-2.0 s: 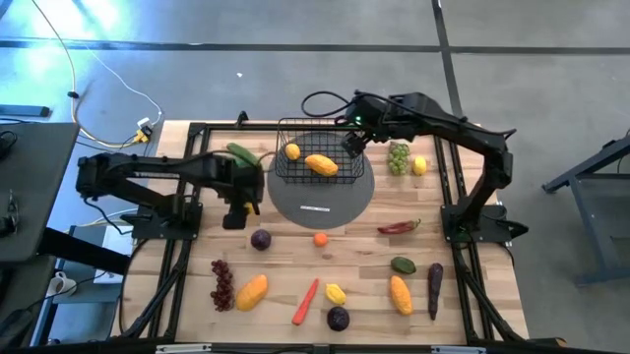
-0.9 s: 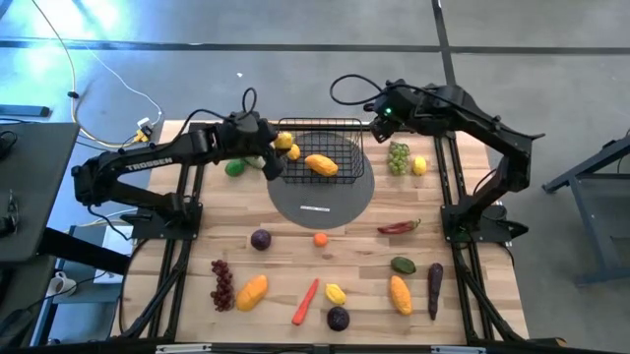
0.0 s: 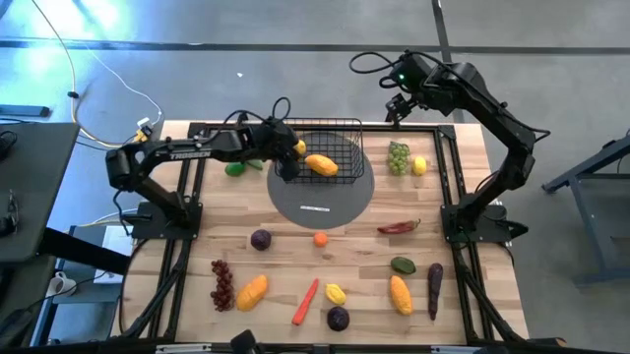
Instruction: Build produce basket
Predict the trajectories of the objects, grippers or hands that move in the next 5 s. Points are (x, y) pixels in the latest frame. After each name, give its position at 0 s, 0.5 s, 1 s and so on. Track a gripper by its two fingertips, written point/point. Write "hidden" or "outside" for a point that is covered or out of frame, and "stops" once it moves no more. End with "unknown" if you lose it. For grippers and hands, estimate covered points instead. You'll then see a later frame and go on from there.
small yellow lemon: (297, 147) (299, 164) stops
robot's left gripper: (296, 145)/(301, 156) (293, 144)/(300, 156) (294, 134)/(302, 148) (283, 138)/(289, 154) (282, 150)/(285, 165) (273, 152)/(276, 168) (267, 150)/(270, 166) (267, 150)/(270, 166) (267, 150)/(270, 166) (266, 148)/(269, 164) (264, 144)/(268, 161)
robot's right gripper: (402, 100)/(423, 86) (403, 103)/(424, 88) (401, 112)/(421, 98) (398, 133)/(420, 123) (411, 152)/(433, 148) (412, 153)/(433, 152) (410, 154)/(429, 156) (411, 162)/(430, 165) (412, 165)/(428, 169) (412, 168)/(420, 170) (405, 160)/(414, 161)

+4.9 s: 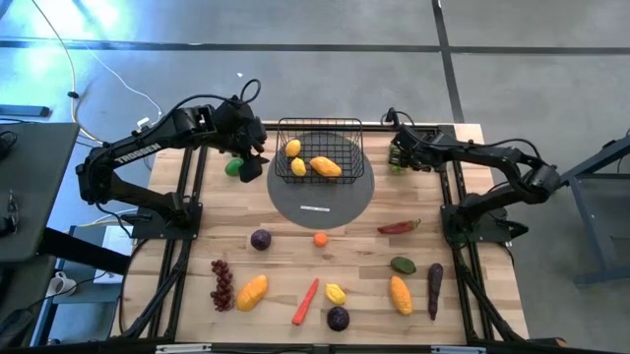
plump yellow lemon: hidden hidden (376, 121) (365, 120) (347, 119) (334, 120) (331, 125) (328, 131) stops
robot's left gripper: (264, 144)/(268, 161) (264, 144)/(269, 161) (265, 144)/(268, 161) (272, 137)/(276, 155) (287, 129)/(290, 146) (309, 124)/(310, 139) (323, 124)/(323, 138) (328, 123)/(328, 139) stops
robot's right gripper: (405, 163)/(414, 164) (402, 144)/(411, 145) (382, 131)/(391, 131) (351, 124)/(359, 122) (337, 122)/(342, 116) (331, 132)/(333, 124) (329, 138)/(331, 129) (325, 144)/(327, 135) (324, 142)/(326, 134) (324, 141)/(326, 133) (324, 137)/(328, 126)

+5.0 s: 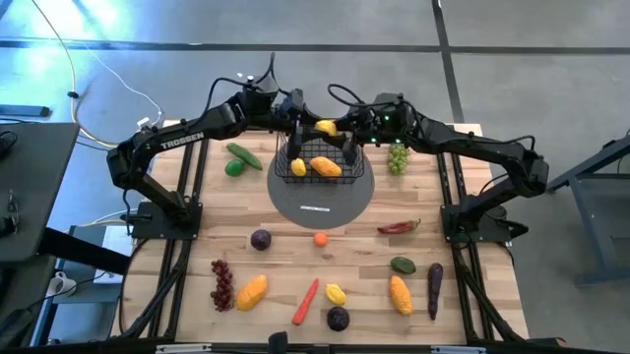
plump yellow lemon: (326, 128) (312, 132) (296, 136) (298, 148) (296, 153) (300, 161) stops
robot's left gripper: (328, 126)/(328, 135) (314, 127)/(316, 136) (298, 130)/(301, 139) (299, 143)/(302, 151) (295, 147)/(299, 158) (294, 148)/(298, 162) (286, 145)/(292, 159) (279, 167)/(284, 183) (276, 182)/(280, 199) (265, 211)/(265, 229) (265, 216)/(264, 235)
robot's right gripper: (324, 137)/(328, 126) (326, 135)/(334, 120) (328, 137)/(337, 123) (330, 137)/(339, 122) (331, 138)/(340, 123) (334, 136)/(344, 122) (334, 145)/(344, 132) (340, 171)/(348, 156) (337, 197)/(347, 185) (340, 237)/(351, 227) (341, 272)/(353, 265)

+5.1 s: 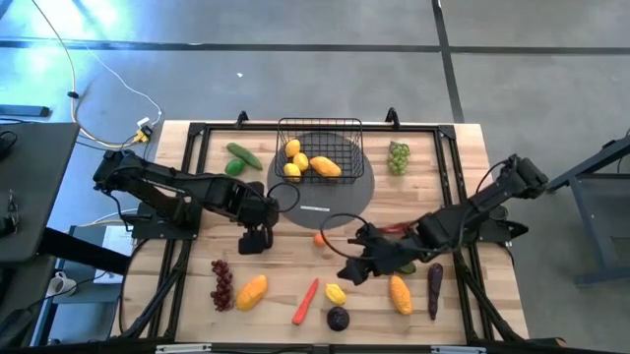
dark purple round fruit: (338, 319) (338, 319) (338, 319) (338, 319) (338, 319) (338, 319) (336, 313) (330, 290) (322, 254) (316, 211) (312, 156)
robot's left gripper: (265, 216)/(264, 235) (264, 216)/(264, 235) (264, 216)/(264, 234) (264, 217)/(264, 235) (264, 217)/(264, 235) (264, 216)/(265, 234) (264, 216)/(265, 234) (266, 206)/(267, 224) (261, 189)/(263, 208) (251, 168)/(256, 186) (243, 149)/(251, 165)
robot's right gripper: (339, 275)/(350, 268) (328, 299)/(340, 288) (335, 318)/(346, 302) (336, 327)/(348, 311) (334, 326)/(347, 312) (334, 328)/(346, 316) (337, 327)/(345, 317) (326, 301)/(335, 292) (323, 268)/(333, 261) (320, 214)/(329, 206) (312, 162)/(319, 153)

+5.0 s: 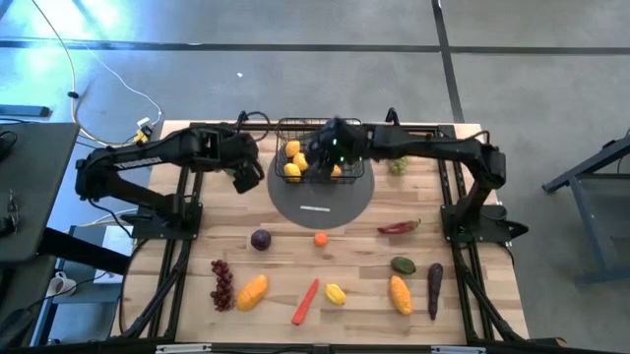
dark purple round fruit: (312, 156) (309, 142) (310, 142) (313, 137) (314, 136) (338, 156) (344, 161) stops
robot's left gripper: (243, 149)/(251, 165) (238, 146)/(248, 159) (233, 141)/(245, 152) (232, 140)/(245, 151) (232, 140)/(245, 151) (234, 142)/(246, 153) (233, 159)/(246, 168) (229, 159)/(241, 168) (228, 163)/(239, 174) stops
robot's right gripper: (312, 162)/(319, 153) (309, 148)/(315, 139) (310, 149)/(316, 140) (309, 144)/(316, 134) (310, 143)/(319, 133) (309, 142)/(320, 131) (310, 135)/(320, 123) stops

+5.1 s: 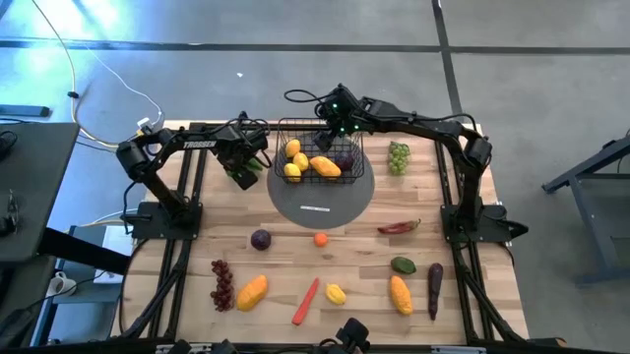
green lime: (235, 167) (246, 147) (273, 132) (291, 131) (302, 146) (312, 172) stops
robot's left gripper: (230, 168)/(235, 175) (240, 150)/(248, 156) (273, 132)/(280, 138) (291, 133)/(299, 140) (296, 145)/(305, 154) (293, 150)/(303, 160) (286, 151)/(296, 160) (265, 175)/(272, 187) (256, 201)/(261, 216) (255, 205)/(259, 221) (255, 206)/(259, 221)
robot's right gripper: (315, 136)/(326, 124) (318, 133)/(329, 121) (327, 125)/(339, 112) (330, 122)/(343, 110) (335, 128)/(348, 116) (336, 129)/(350, 118) (342, 135)/(355, 123) (340, 161)/(352, 149) (333, 188)/(346, 176) (330, 233)/(343, 220) (336, 279)/(345, 260)

